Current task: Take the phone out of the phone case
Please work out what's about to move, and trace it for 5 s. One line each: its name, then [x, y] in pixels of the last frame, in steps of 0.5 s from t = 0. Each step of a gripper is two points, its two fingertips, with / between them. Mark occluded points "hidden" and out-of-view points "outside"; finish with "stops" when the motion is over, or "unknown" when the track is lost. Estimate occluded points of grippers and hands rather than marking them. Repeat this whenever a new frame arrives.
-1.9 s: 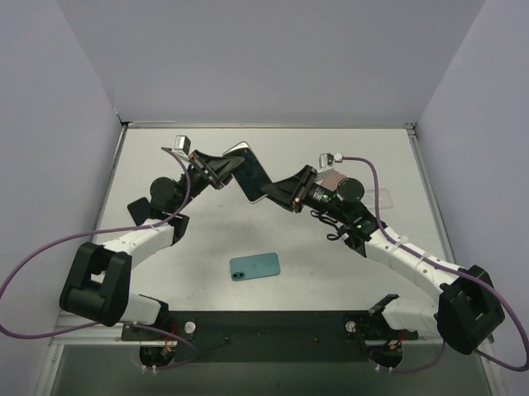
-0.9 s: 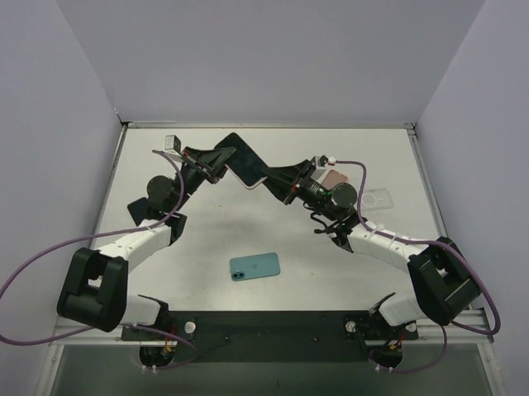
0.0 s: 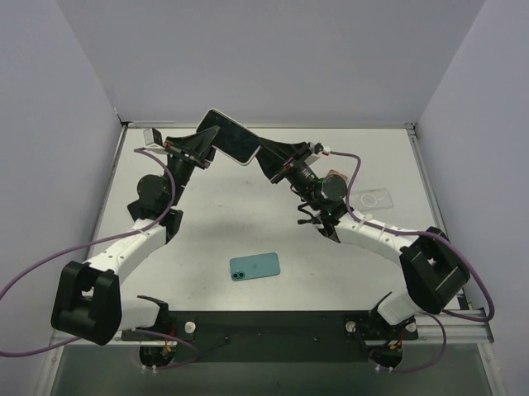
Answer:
black-screen blue phone: [229, 137] [227, 138] [224, 149] [244, 172] [246, 177] [246, 177] [246, 177] [244, 176] [242, 175] [240, 173] [246, 173]
beige phone case: [229, 137] [227, 138] [224, 149] [244, 172] [246, 177] [246, 177] [246, 177] [244, 176] [242, 175] [240, 173] [246, 173]
robot's left gripper: [220, 127]/[218, 126] [220, 128]/[218, 126] [212, 130]/[209, 129] [240, 161]/[239, 159] [242, 163]/[241, 162] [242, 164]/[241, 162] [242, 163]/[241, 161] [240, 162]/[240, 160] [238, 161]/[238, 159] [235, 160]/[235, 158] [242, 157]/[241, 155]
robot's right gripper: [259, 138]/[254, 143] [260, 138]/[256, 143] [286, 168]/[285, 169] [298, 170]/[309, 174] [284, 191]/[299, 191] [276, 195]/[291, 194] [273, 194]/[288, 193] [273, 192]/[287, 191] [271, 191]/[285, 191] [266, 192]/[280, 193] [259, 203]/[273, 205]

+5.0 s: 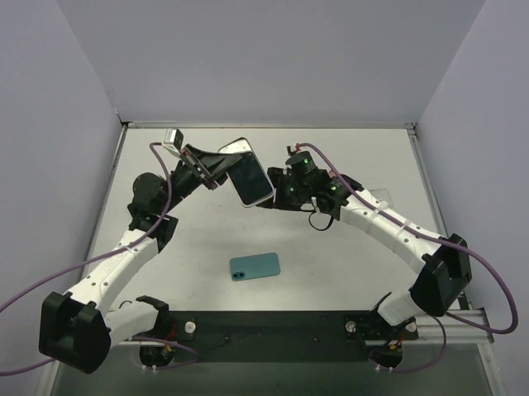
robot's right gripper: [259, 203]/[273, 205] [281, 191]/[295, 194] [283, 179]/[295, 181] [267, 188]/[278, 189] [264, 191]/[275, 193] [266, 192]/[277, 194] [265, 195]/[276, 197] [261, 193]/[271, 195] [254, 193]/[265, 196] [248, 194]/[259, 197] [247, 194]/[258, 197]

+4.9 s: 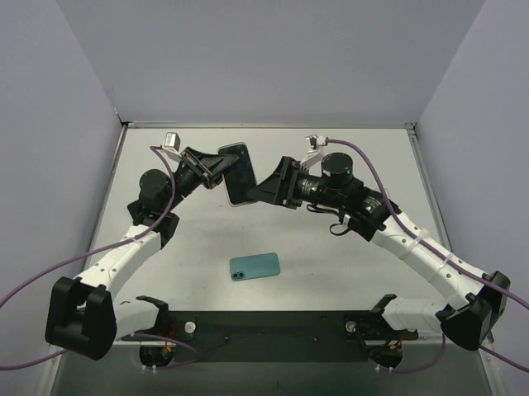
black-screen blue phone: [239, 174] [237, 175] [237, 175] [237, 176] [231, 173] [225, 171] [225, 170] [251, 176] [276, 185] [282, 189] [285, 187]
beige phone case: [239, 175] [237, 176] [237, 176] [237, 177] [231, 173] [225, 171] [225, 170] [251, 177] [276, 186] [282, 190] [285, 188]
robot's left gripper: [239, 158]/[238, 156] [238, 159]/[238, 157] [238, 159]/[237, 157] [237, 160]/[237, 158] [230, 158]/[230, 155] [225, 158]/[224, 155] [221, 155]/[220, 153] [255, 185]/[256, 174] [268, 215]/[271, 208] stops
robot's right gripper: [247, 194]/[258, 197] [246, 195]/[257, 198] [246, 195]/[257, 198] [246, 195]/[257, 199] [236, 185]/[242, 193] [232, 182]/[236, 191] [228, 183]/[228, 184] [255, 187]/[256, 189] [279, 196]/[280, 197] [281, 197]/[282, 199] [283, 194]/[284, 196]

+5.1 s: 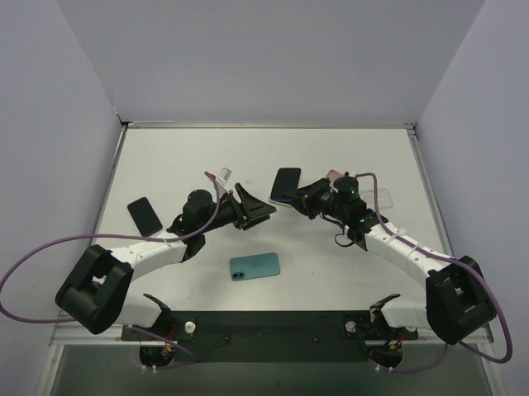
black-screen blue phone: [285, 186] [286, 187] [287, 184] [289, 183] [290, 183] [299, 171] [286, 180] stops
beige phone case: [285, 187] [286, 188] [287, 186] [289, 185] [290, 186] [299, 174] [286, 182] [286, 182] [283, 184] [284, 182] [289, 178]
robot's left gripper: [269, 215]/[275, 208] [273, 208]/[277, 201] [276, 201]/[278, 196] [277, 196]/[277, 196] [273, 201]/[273, 201] [273, 215]/[277, 210] [277, 203]/[284, 199] [278, 202]/[285, 197] [281, 200]/[285, 197] [282, 198]/[284, 196] [279, 204]/[284, 200]
robot's right gripper: [284, 193]/[285, 195] [286, 193]/[286, 195] [287, 192]/[287, 195] [289, 190]/[289, 192] [290, 191]/[289, 193] [299, 178]/[298, 181] [286, 186]/[286, 189] stops

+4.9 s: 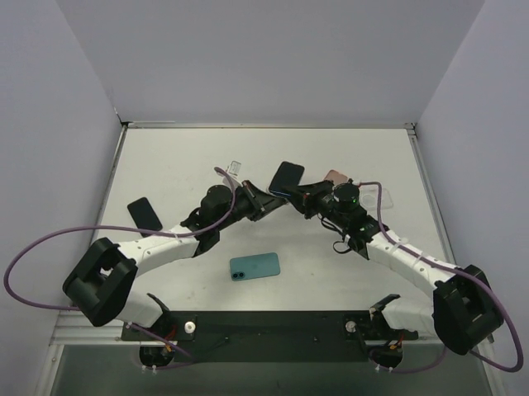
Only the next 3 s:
black-screen blue phone: [286, 179] [293, 186] [279, 204] [231, 199] [220, 199] stops
beige phone case: [286, 181] [307, 160] hidden [315, 161] stops
robot's left gripper: [282, 201]/[283, 200] [262, 211]/[274, 203] [223, 207]/[234, 196] [209, 218]/[221, 207] [202, 220]/[216, 209] [193, 208]/[211, 198] [179, 208]/[202, 200]
robot's right gripper: [283, 188]/[283, 190] [292, 196]/[294, 198] [286, 216]/[289, 216] [235, 209]/[237, 209] [221, 204]/[244, 209] [298, 193]/[328, 200] [324, 226]/[356, 233]

